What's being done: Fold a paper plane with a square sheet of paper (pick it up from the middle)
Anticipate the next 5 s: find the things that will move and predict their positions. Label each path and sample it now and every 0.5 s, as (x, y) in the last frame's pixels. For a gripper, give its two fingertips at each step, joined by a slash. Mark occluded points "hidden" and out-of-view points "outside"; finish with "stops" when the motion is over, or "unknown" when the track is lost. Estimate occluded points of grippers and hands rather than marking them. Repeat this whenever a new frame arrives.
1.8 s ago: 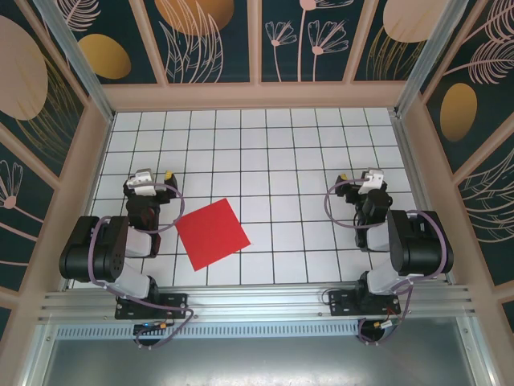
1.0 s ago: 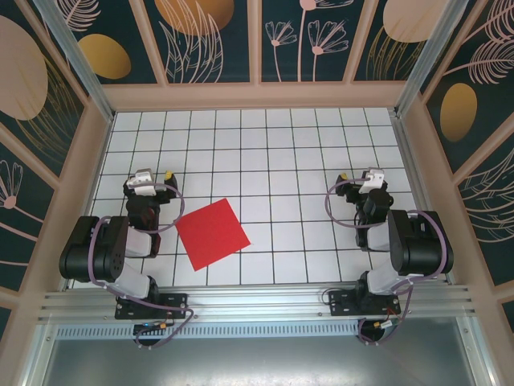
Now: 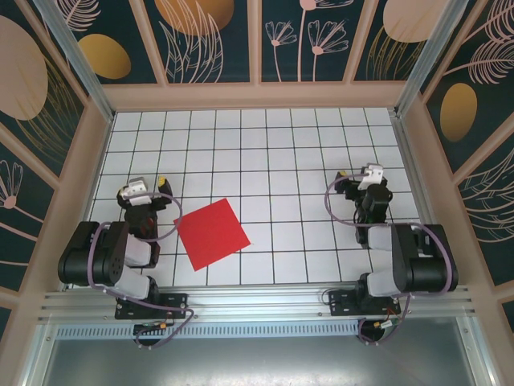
red square paper sheet: (212, 234) (212, 234) (212, 234) (218, 232) (245, 223) (265, 217) (274, 214) (283, 211) stops
robot's left gripper: (131, 185)/(159, 178) (118, 164)/(144, 151) (151, 174)/(169, 163) (148, 183)/(167, 170) (158, 188)/(177, 177) (181, 198)/(196, 189) (189, 202)/(205, 193) (207, 210)/(225, 204) (208, 209)/(226, 203) stops
robot's right gripper: (344, 171)/(371, 174) (319, 158)/(339, 165) (218, 201)/(234, 200) (204, 217)/(219, 216) (227, 209)/(240, 210) (261, 204)/(277, 206) (258, 224)/(274, 225) (276, 207)/(294, 210) (270, 203)/(293, 204) (269, 207)/(292, 205) (271, 211)/(293, 208)

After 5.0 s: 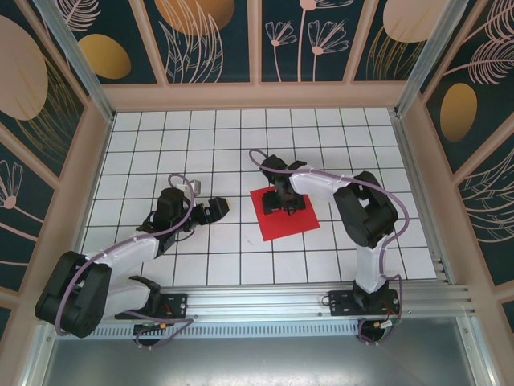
red square paper sheet: (285, 211) (284, 211) (284, 211) (284, 211) (282, 211) (280, 211) (281, 211) (280, 209) (262, 199) (265, 209) (271, 212)
robot's left gripper: (211, 210)/(228, 204) (210, 209)/(228, 204) (215, 210)/(232, 206) (219, 211)/(236, 208) (219, 210)/(236, 207) (218, 212)/(236, 208) (218, 213)/(236, 210) (218, 212)/(236, 209) (215, 207)/(233, 204) (217, 208)/(235, 205) (229, 212)/(242, 210)
robot's right gripper: (271, 211)/(293, 208) (273, 209)/(292, 206) (272, 208)/(296, 203) (274, 208)/(293, 204) (270, 208)/(294, 202) (266, 202)/(291, 197) (267, 210)/(292, 204) (272, 208)/(286, 205) (257, 190)/(267, 190) (264, 204)/(274, 207) (277, 202)/(292, 207)

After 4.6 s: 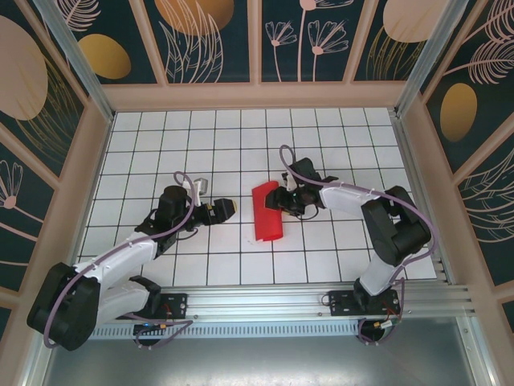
red square paper sheet: (267, 211) (272, 212) (277, 213) stops
robot's left gripper: (218, 209)/(235, 206) (232, 212)/(245, 211) (242, 212)/(253, 210) (243, 213)/(253, 210) (245, 211)/(255, 208) (246, 212)/(255, 209) (251, 210)/(255, 209) (267, 208)/(267, 208) (267, 215)/(268, 215) stops
robot's right gripper: (267, 206)/(279, 210) (279, 205)/(293, 210) (282, 209)/(295, 213) (281, 210)/(294, 214) (280, 209)/(294, 214) stops

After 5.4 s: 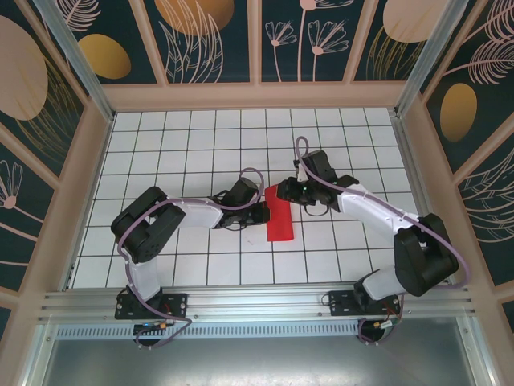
robot's right gripper: (279, 193)/(287, 195) (282, 208)/(287, 210) (286, 216)/(291, 218) (284, 213)/(288, 215) (287, 228)/(292, 230) (289, 235)/(294, 237) (284, 206)/(289, 208) (289, 215)/(293, 218) (286, 205)/(290, 207) (284, 192)/(289, 195) (285, 193)/(289, 196)

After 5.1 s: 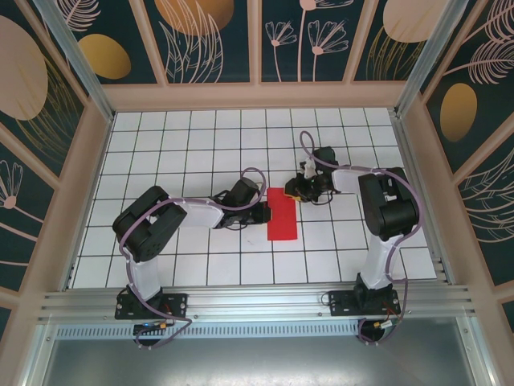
robot's right gripper: (285, 193)/(289, 196) (285, 186)/(290, 188) (288, 186)/(292, 188) (286, 188)/(290, 190) (288, 185)/(292, 187) (286, 207)/(291, 209) (284, 221)/(289, 223) (285, 225)/(290, 227) (287, 230)/(292, 233) (289, 197)/(293, 200) (287, 199)/(291, 201)

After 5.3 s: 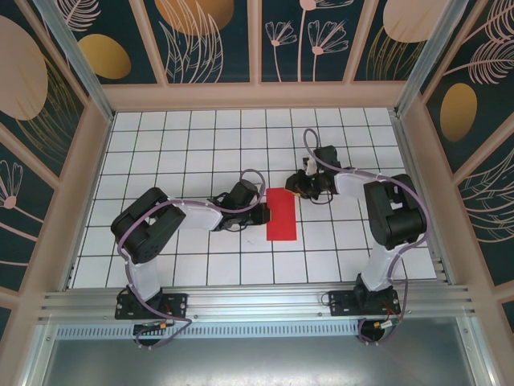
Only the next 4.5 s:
robot's left gripper: (268, 216)/(268, 216) (262, 217)/(267, 217) (244, 210)/(255, 207) (250, 214)/(260, 210) (250, 217)/(260, 214) (253, 219)/(264, 215) (260, 220)/(269, 216) (261, 220)/(272, 217) stops
robot's right gripper: (286, 188)/(290, 191) (286, 189)/(291, 192) (281, 209)/(288, 211) (282, 214)/(291, 218) (283, 218)/(291, 222) stops

